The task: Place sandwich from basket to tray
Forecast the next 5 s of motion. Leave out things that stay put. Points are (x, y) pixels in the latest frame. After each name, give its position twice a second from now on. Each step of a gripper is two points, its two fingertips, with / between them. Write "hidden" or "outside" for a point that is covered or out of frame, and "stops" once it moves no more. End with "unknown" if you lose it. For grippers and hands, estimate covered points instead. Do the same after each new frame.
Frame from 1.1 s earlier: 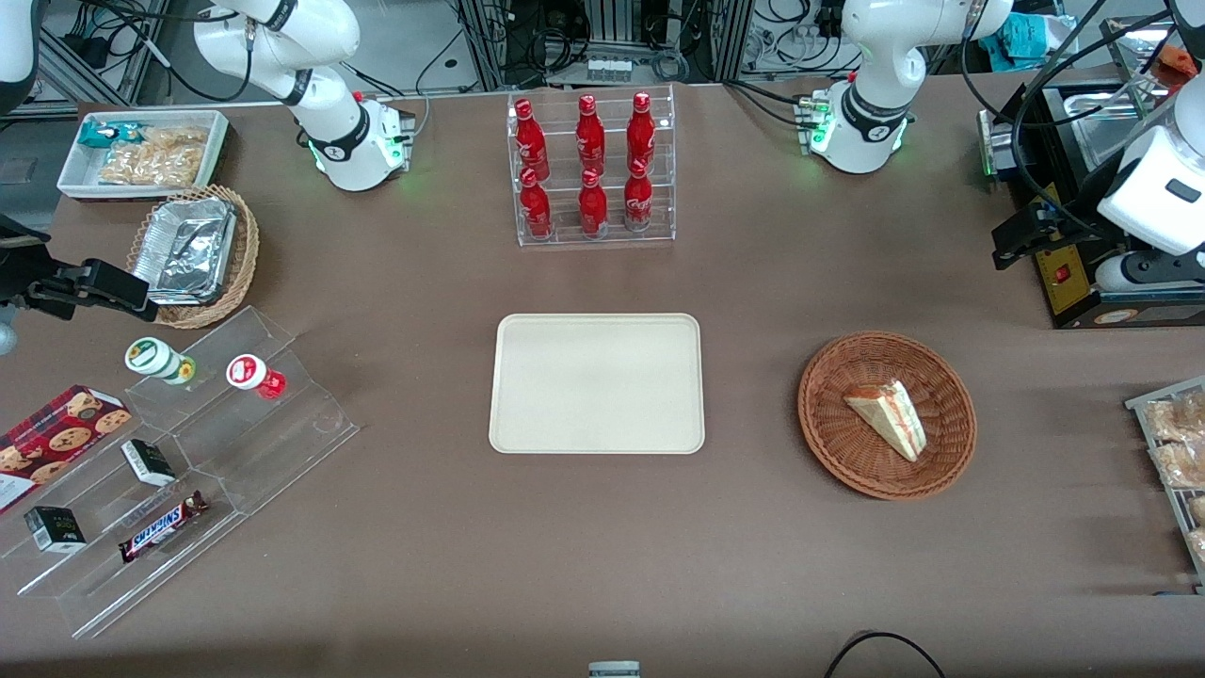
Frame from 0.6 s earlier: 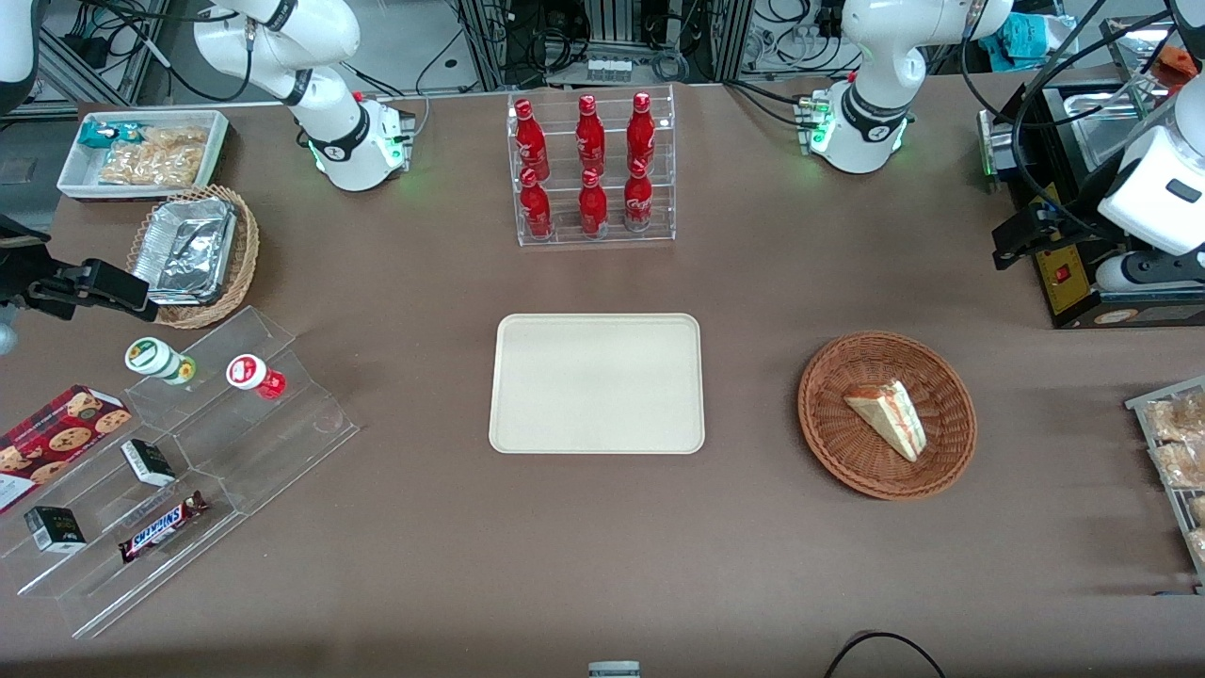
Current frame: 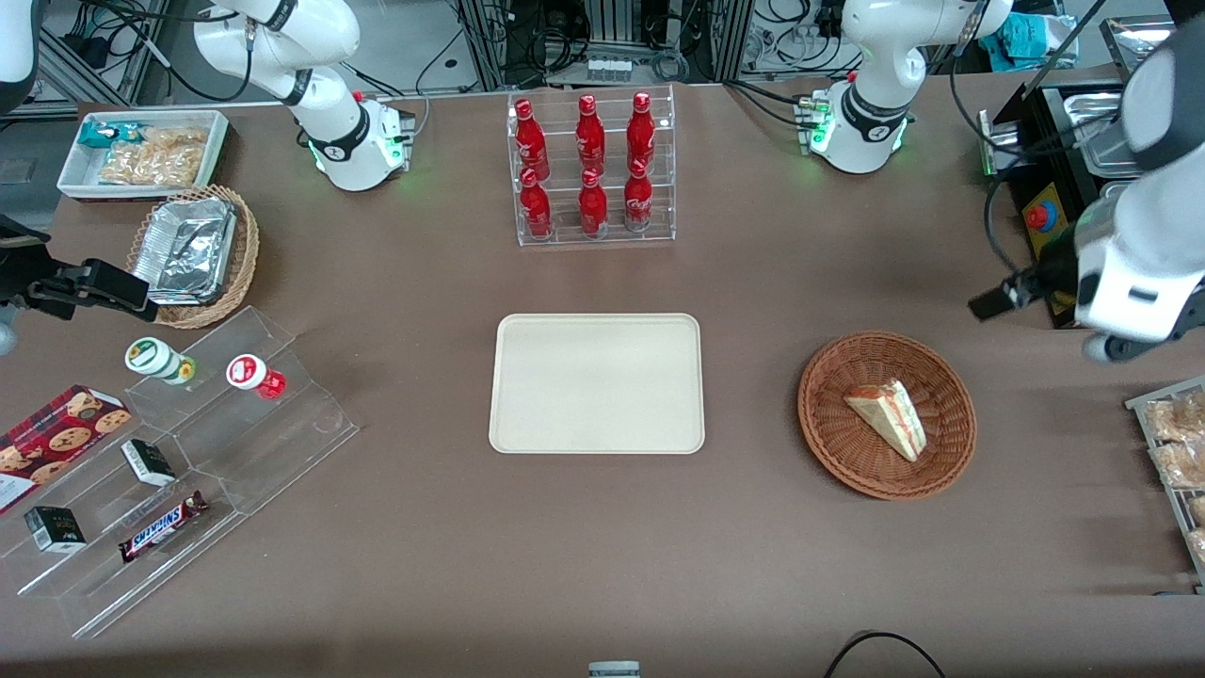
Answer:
triangular sandwich: (889, 416) (889, 416) (889, 416) (889, 416) (843, 416) (791, 415) (733, 409) (668, 399) (603, 389) stops
gripper: (975, 311)/(1037, 278) (924, 398)/(967, 359) (896, 423)/(932, 385) (873, 413)/(906, 378) (878, 412)/(890, 398) (824, 406)/(832, 400) (686, 384)/(696, 381) (615, 371)/(625, 369) (596, 365)/(606, 364) (584, 369)/(613, 369) (637, 379)/(696, 372)

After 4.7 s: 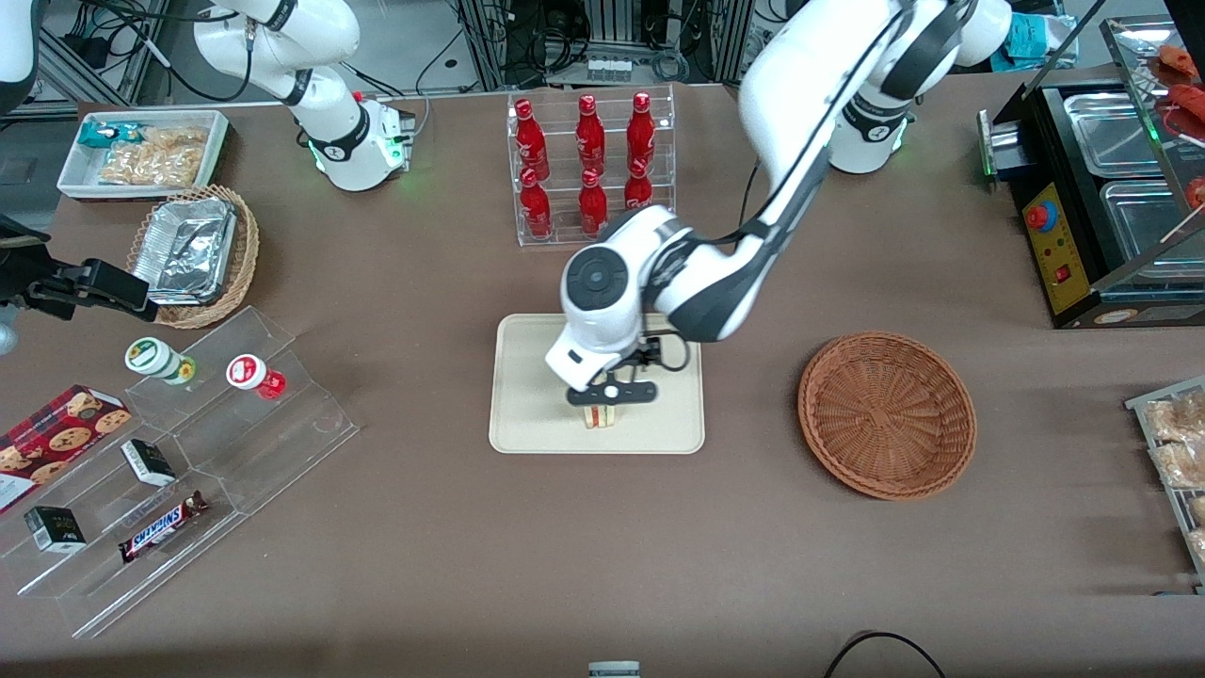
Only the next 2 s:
gripper: (592, 369)/(641, 366) (704, 379)/(767, 373) (841, 332)/(910, 326) (936, 285)/(1011, 278) (974, 282)/(1051, 276)

